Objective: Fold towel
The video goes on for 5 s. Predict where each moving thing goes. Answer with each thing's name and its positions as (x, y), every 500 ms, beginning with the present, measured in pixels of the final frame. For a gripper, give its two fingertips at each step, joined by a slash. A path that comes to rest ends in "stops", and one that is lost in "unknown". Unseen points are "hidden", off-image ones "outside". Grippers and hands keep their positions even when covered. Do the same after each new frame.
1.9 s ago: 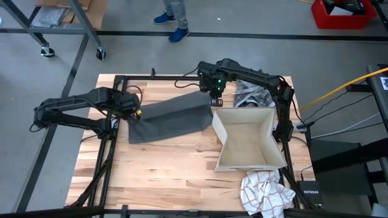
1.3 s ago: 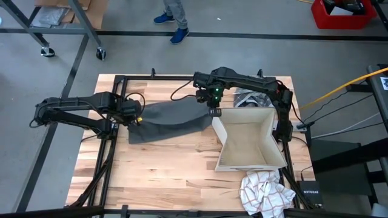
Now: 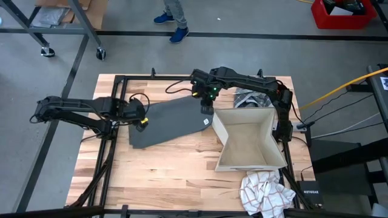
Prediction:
dark grey towel: (170, 121) (170, 121) (170, 121) (171, 122) (175, 131) (174, 131) (173, 135) (173, 148) (173, 148) (171, 147) (166, 147)
robot's left gripper: (139, 115)/(141, 117) (141, 116)/(141, 116) (137, 119)/(137, 119) (142, 139)/(142, 139) (164, 158)/(164, 158) (167, 129)/(167, 129) (157, 135)/(158, 135) (171, 146)/(171, 146) (171, 120)/(171, 120) (173, 115)/(173, 115) (158, 116)/(158, 116)
robot's right gripper: (202, 107)/(202, 103) (195, 113)/(195, 113) (196, 115)/(196, 115) (195, 115)/(196, 114) (195, 115)/(196, 114) (196, 115)/(196, 114) (196, 115)/(196, 114) (196, 115)/(196, 114) (193, 118)/(193, 117) (192, 117)/(192, 117) (196, 118)/(196, 118)

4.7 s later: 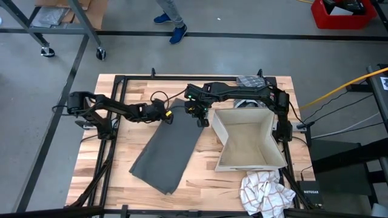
dark grey towel: (170, 147) (163, 147) (158, 147) (158, 147) (158, 147) (159, 147) (164, 144) (174, 131) (173, 132) stops
robot's left gripper: (168, 114)/(168, 114) (147, 118)/(147, 118) (150, 118)/(150, 118) (142, 137)/(143, 137) (134, 146)/(134, 146) (136, 158)/(136, 158) (147, 163)/(148, 163) (159, 146)/(159, 146) (156, 150)/(156, 150) (167, 147)/(167, 147) (161, 124)/(161, 124)
robot's right gripper: (193, 117)/(193, 117) (198, 119)/(198, 118) (192, 118)/(192, 117) (190, 125)/(190, 124) (188, 141)/(188, 140) (189, 151)/(189, 150) (191, 150)/(191, 150) (188, 151)/(188, 150) (183, 151)/(183, 151) (178, 153)/(178, 152) (175, 140)/(175, 140)

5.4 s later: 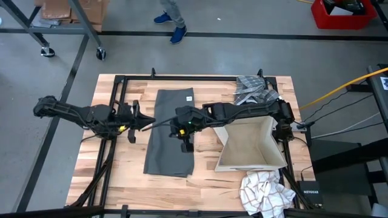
robot's left gripper: (156, 120)/(156, 121) (157, 121)/(156, 122) (155, 126)/(155, 126) (150, 129)/(150, 129) (150, 129)/(150, 129) (152, 128)/(152, 129) (151, 140)/(151, 143) (148, 153)/(144, 160) (152, 160)/(147, 166) (153, 163)/(147, 168) (155, 164)/(150, 169)
robot's right gripper: (169, 137)/(169, 136) (166, 132)/(166, 131) (163, 140)/(162, 130) (162, 144)/(161, 136) (170, 146)/(168, 139) (184, 152)/(182, 145) (189, 164)/(187, 158) (191, 168)/(187, 163) (192, 178)/(187, 173) (188, 178)/(184, 172) (188, 179)/(184, 174)

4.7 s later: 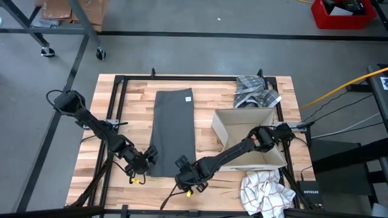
dark grey towel: (173, 134) (173, 135) (173, 136) (173, 136) (173, 136) (173, 136) (173, 136) (173, 136) (173, 136) (168, 138) (165, 140)
robot's left gripper: (155, 164)/(150, 169) (154, 165)/(151, 168) (151, 172)/(151, 172) (151, 172)/(150, 175) (154, 170)/(147, 177) (151, 168)/(144, 174) (155, 167)/(149, 172) (155, 169)/(148, 173) (158, 171)/(152, 175) (156, 174)/(156, 175) (156, 185)/(156, 185)
robot's right gripper: (188, 177)/(184, 172) (188, 179)/(184, 174) (187, 177)/(186, 177) (187, 177)/(187, 176) (187, 177)/(186, 176) (187, 177)/(186, 176) (187, 177)/(186, 176) (187, 177)/(186, 176) (187, 177)/(186, 176) (187, 177)/(187, 176) (189, 182)/(189, 181)

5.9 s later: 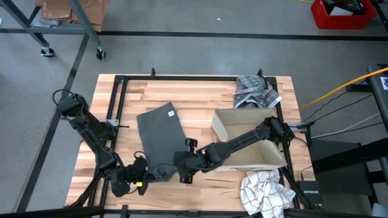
dark grey towel: (162, 143) (163, 140) (164, 136) (164, 136) (164, 136) (163, 136) (162, 132) (160, 130) stops
robot's left gripper: (157, 178)/(157, 178) (151, 159)/(151, 159) (147, 151)/(148, 151) (143, 147)/(147, 150) (141, 143)/(144, 146) (149, 153)/(151, 156) (139, 136)/(141, 138) (133, 127)/(138, 131) (135, 125)/(140, 130) (144, 146)/(145, 154) (144, 152)/(144, 160)
robot's right gripper: (178, 159)/(178, 159) (174, 139)/(174, 138) (175, 134)/(175, 132) (176, 137)/(177, 130) (186, 147)/(184, 139) (184, 158)/(180, 150) (183, 158)/(180, 151) stops

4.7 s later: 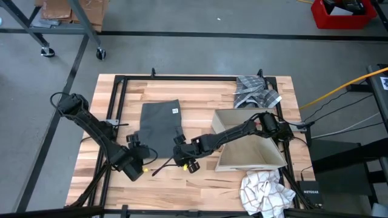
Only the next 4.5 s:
dark grey towel: (159, 130) (159, 130) (159, 130) (160, 130) (163, 141) (166, 160) (163, 161) (162, 159) stops
robot's left gripper: (143, 148)/(144, 156) (144, 153)/(144, 161) (144, 152)/(144, 159) (146, 156)/(146, 156) (148, 169)/(148, 169) (148, 191)/(148, 191) (149, 195)/(149, 195) (144, 170)/(144, 170) (145, 165)/(145, 165) (153, 183)/(153, 183)
robot's right gripper: (180, 159)/(177, 152) (180, 157)/(177, 151) (180, 157)/(178, 151) (180, 158)/(180, 157) (185, 171)/(185, 171) (189, 190)/(189, 190) (188, 183)/(188, 183) (179, 162)/(179, 162) (177, 148)/(177, 148) (188, 166)/(188, 166)

